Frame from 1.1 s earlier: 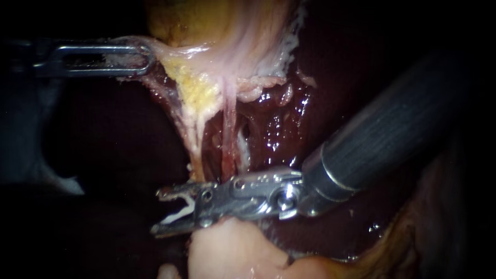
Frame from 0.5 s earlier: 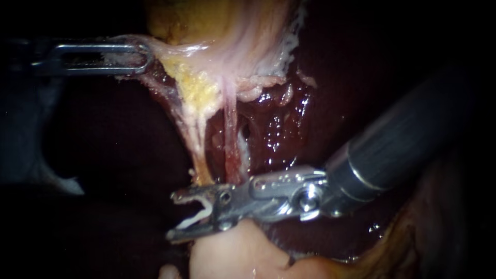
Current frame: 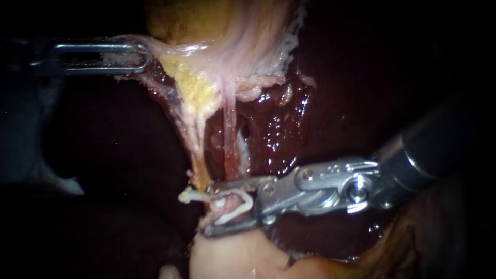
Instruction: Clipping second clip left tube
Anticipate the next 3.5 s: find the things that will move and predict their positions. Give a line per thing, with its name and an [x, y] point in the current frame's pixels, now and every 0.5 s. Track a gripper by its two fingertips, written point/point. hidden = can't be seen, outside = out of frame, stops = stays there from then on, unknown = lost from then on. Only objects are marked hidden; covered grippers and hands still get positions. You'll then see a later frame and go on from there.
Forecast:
white surgical clip: [233, 205] [236, 185] [225, 180] [204, 187] [188, 201] [182, 212] [180, 214] [177, 216]
yellowish tissue tube: [198, 160] [198, 158] [197, 157] [194, 157] [190, 162] [187, 167] [185, 169] [184, 171]
right gripper: [207, 188]/[203, 232] [211, 172]/[207, 212] [200, 166]/[196, 206] [180, 173]/[175, 214] [163, 186]/[158, 228] [157, 200]/[152, 238] [154, 207]/[151, 233] [150, 213]/[149, 228]

